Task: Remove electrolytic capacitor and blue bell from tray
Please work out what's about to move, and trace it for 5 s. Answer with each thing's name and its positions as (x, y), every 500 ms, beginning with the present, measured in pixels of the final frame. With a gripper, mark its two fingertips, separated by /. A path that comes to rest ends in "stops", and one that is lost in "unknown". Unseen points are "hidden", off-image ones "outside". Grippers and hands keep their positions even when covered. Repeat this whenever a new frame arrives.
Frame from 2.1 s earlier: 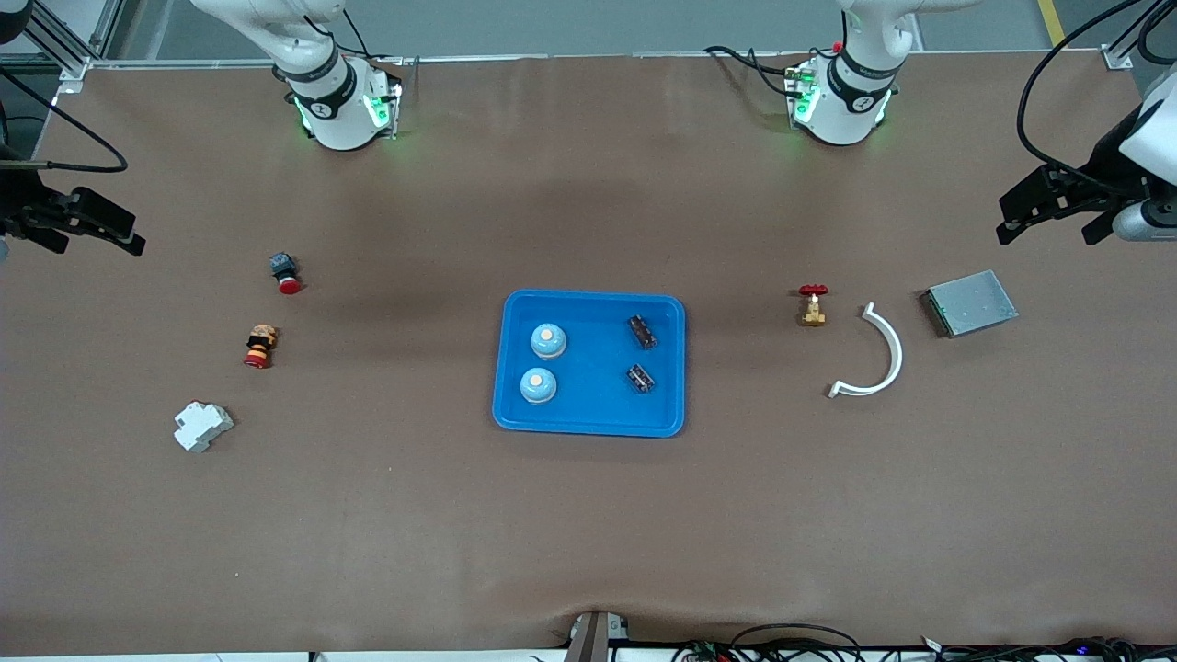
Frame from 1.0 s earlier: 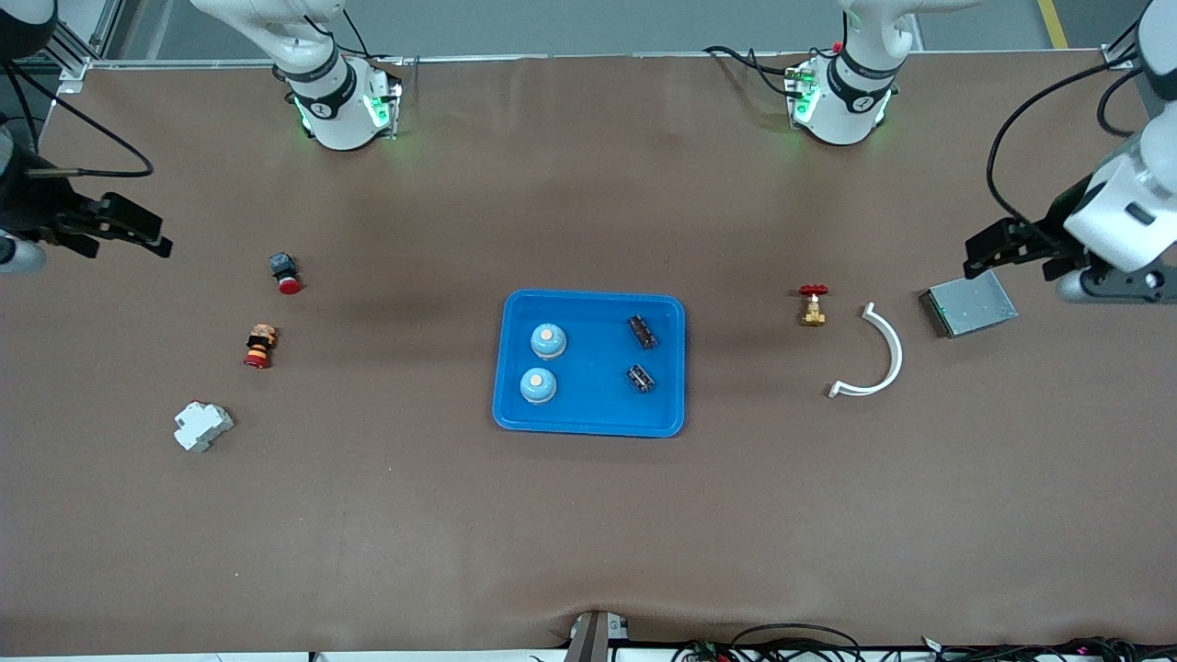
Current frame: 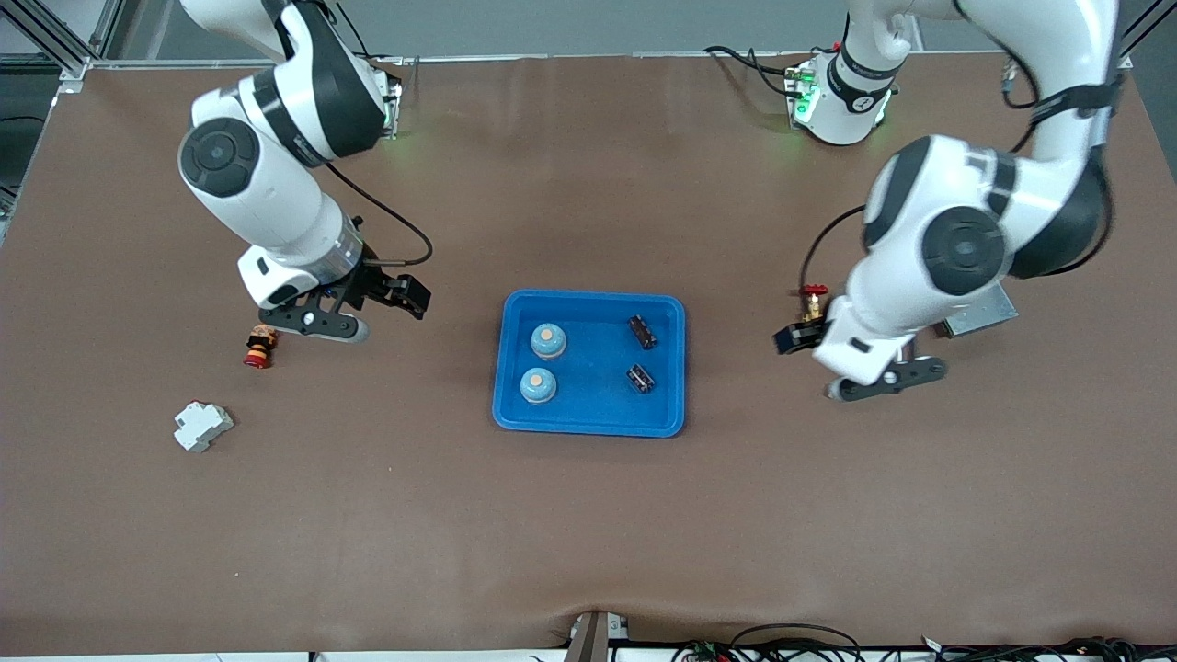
blue bell: (548, 340) (548, 340) (548, 340) (548, 340) (548, 340) (548, 340) (548, 340) (548, 340) (535, 343) (486, 348) (423, 343)
robot's left gripper: (790, 348)/(850, 333) (711, 369)/(759, 342) (656, 371)/(698, 341) (648, 390)/(686, 358) (628, 398)/(663, 365) (619, 398)/(654, 366) (616, 395)/(651, 364) (619, 396)/(654, 365) (624, 396)/(658, 365) (634, 391)/(650, 376) (636, 390)/(648, 379)
robot's right gripper: (363, 304)/(419, 313) (419, 323)/(471, 333) (463, 334)/(512, 345) (494, 329)/(542, 342) (511, 329)/(557, 342) (520, 333)/(565, 345) (527, 332)/(571, 344) (536, 336)/(565, 344) (527, 340)/(558, 348) (465, 346)/(500, 350) (402, 339)/(438, 339)

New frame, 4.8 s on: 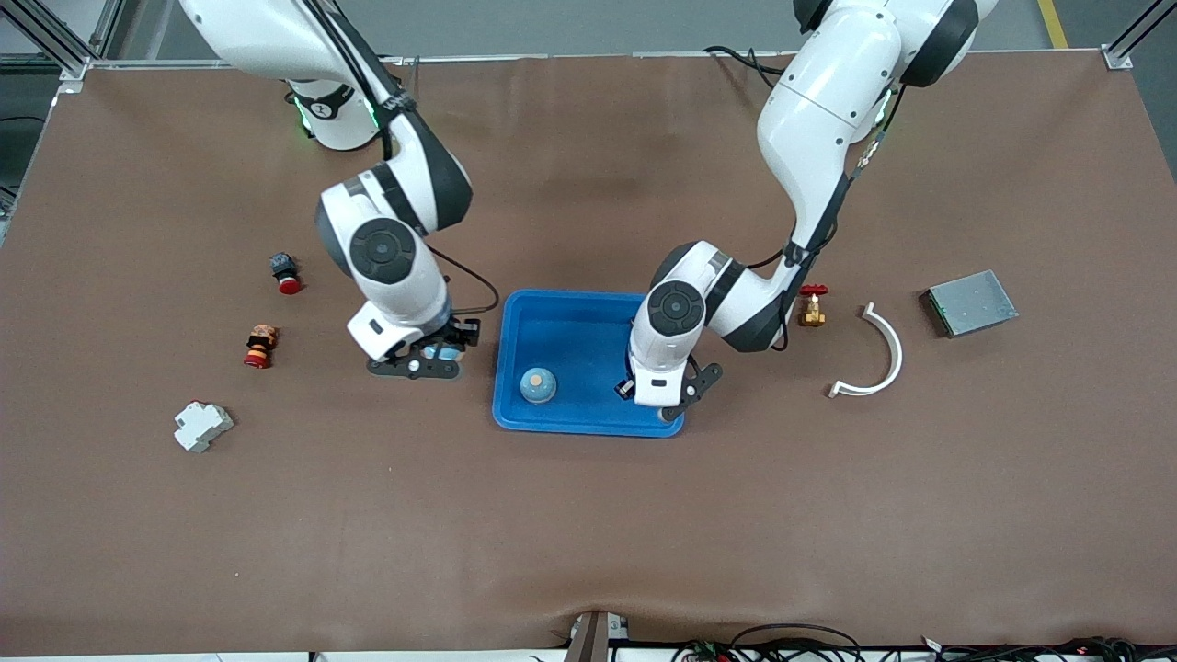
blue bell: (445, 348) (395, 337) (359, 333) (343, 331) (350, 333) (359, 334) (359, 333) hidden hidden (359, 333) (359, 333)
dark electrolytic capacitor: hidden hidden (673, 380) (760, 374) (853, 361) (903, 358) (923, 370) (915, 375) stops
robot's left gripper: (636, 390)/(648, 378) (642, 386)/(654, 375) (685, 379)/(700, 367) (773, 375)/(791, 366) (860, 363)/(879, 359) (912, 370)/(931, 369) (919, 385)/(938, 387) (906, 386)/(924, 388) (911, 385)/(929, 387) (911, 385)/(929, 387) (903, 384)/(941, 388)
robot's right gripper: (426, 344)/(462, 346) (371, 333)/(407, 332) (334, 330)/(368, 326) (321, 329)/(353, 325) (329, 331)/(361, 326) (340, 334)/(370, 330) (335, 334)/(375, 330) (343, 337)/(390, 333) (406, 330)/(456, 334) (458, 346)/(508, 355) (494, 362)/(543, 373)

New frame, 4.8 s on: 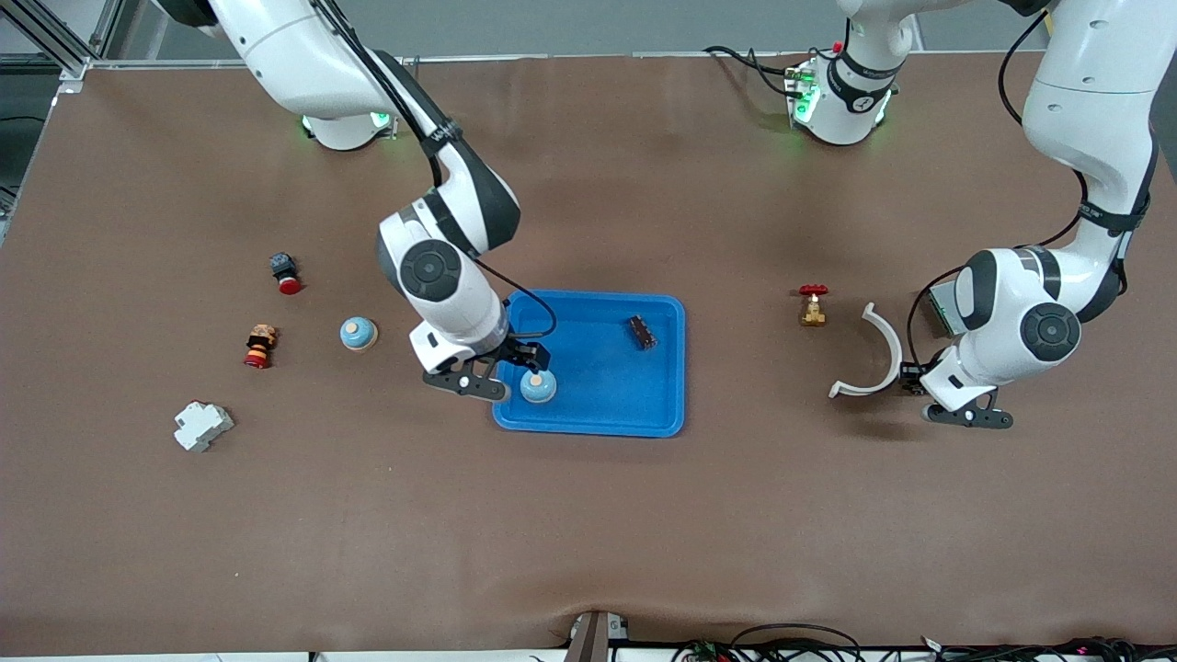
blue bell: (537, 384) (537, 384) (537, 385) (537, 386) (537, 387) (533, 387) (514, 387) (453, 392) (399, 395) (365, 403) (335, 410)
robot's left gripper: (908, 385)/(932, 387) (906, 386)/(957, 391) (901, 377)/(958, 373) (837, 380)/(888, 358) (757, 379)/(801, 347) (681, 360)/(722, 326) (645, 352)/(682, 319) (620, 349)/(654, 316) stops
robot's right gripper: (485, 358)/(534, 368) (498, 370)/(546, 382) (505, 381)/(551, 393) (510, 381)/(556, 393) (518, 383)/(556, 393) (524, 387)/(555, 397) (504, 379)/(537, 387) (428, 392)/(463, 394) (375, 400)/(410, 398) (331, 411)/(365, 406) (315, 414)/(348, 407)

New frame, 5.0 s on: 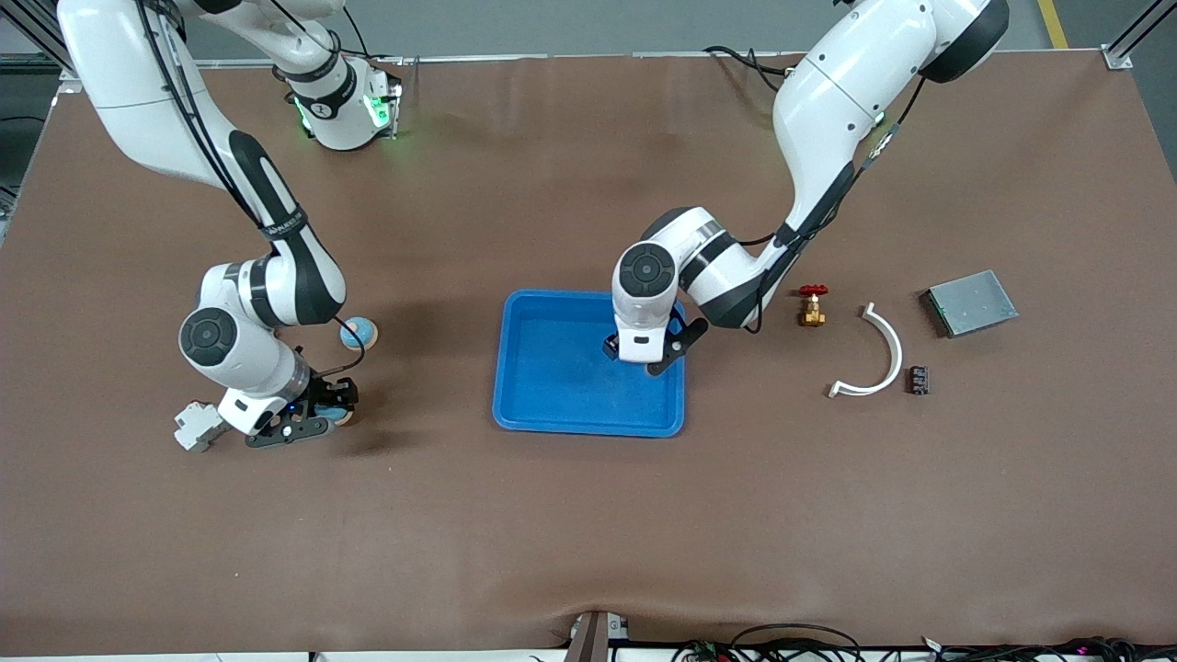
robot's left gripper: (621, 349)/(655, 318) (618, 349)/(652, 318) (622, 349)/(649, 324) (630, 345)/(643, 335) (640, 348)/(653, 336) (686, 357)/(702, 346) (762, 347)/(781, 340) (826, 331)/(847, 329) (845, 348)/(865, 349) (842, 357)/(861, 359) (839, 353)/(858, 355)
robot's right gripper: (315, 414)/(348, 407) (319, 414)/(352, 406) (319, 413)/(351, 407) (310, 416)/(357, 407) (305, 421)/(354, 411) (303, 426)/(352, 416) (295, 429)/(346, 418) (277, 418)/(331, 408) (223, 385)/(281, 377) (166, 349)/(231, 342) (129, 324)/(198, 318)

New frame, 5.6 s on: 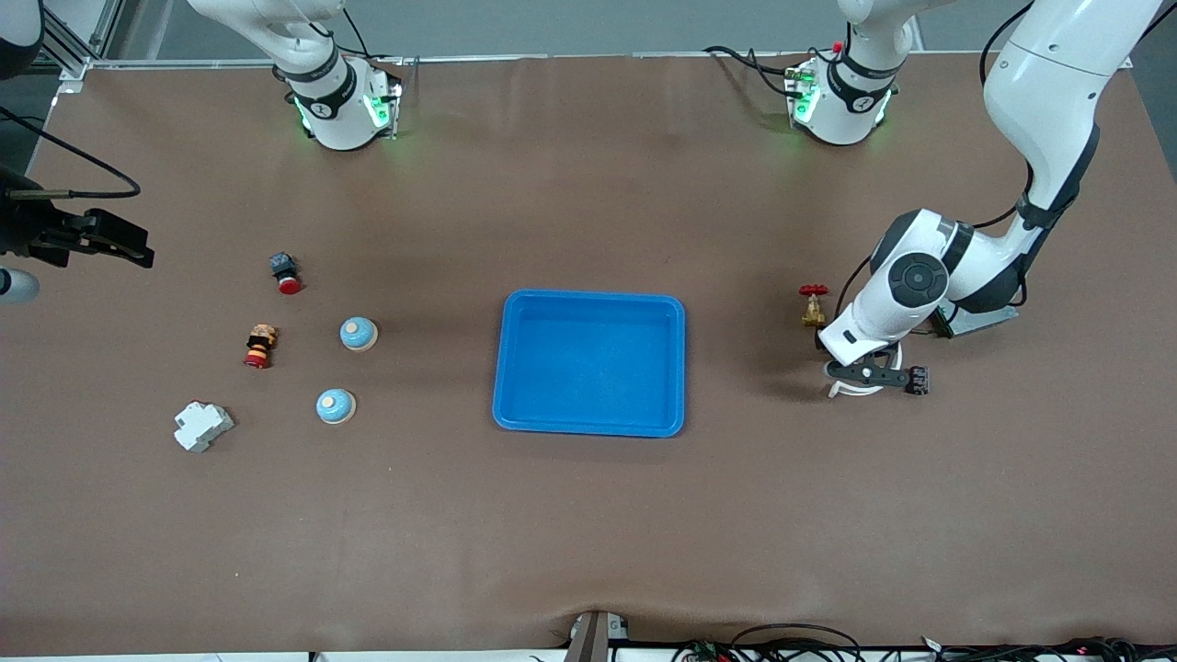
robot's left gripper: (834, 353)/(852, 355) (833, 353)/(862, 356) (843, 361)/(893, 364) (882, 364)/(935, 367) (991, 343)/(1052, 351) (1119, 308)/outside (1149, 251)/outside (1137, 256)/outside (1112, 211)/outside (1061, 251)/(1141, 245) (1026, 264)/(1105, 260)
robot's right gripper: (71, 261)/(150, 261) (92, 254)/(163, 254) (93, 249)/(163, 251) (92, 249)/(163, 251) (87, 249)/(159, 251) (70, 244)/(144, 247) stops

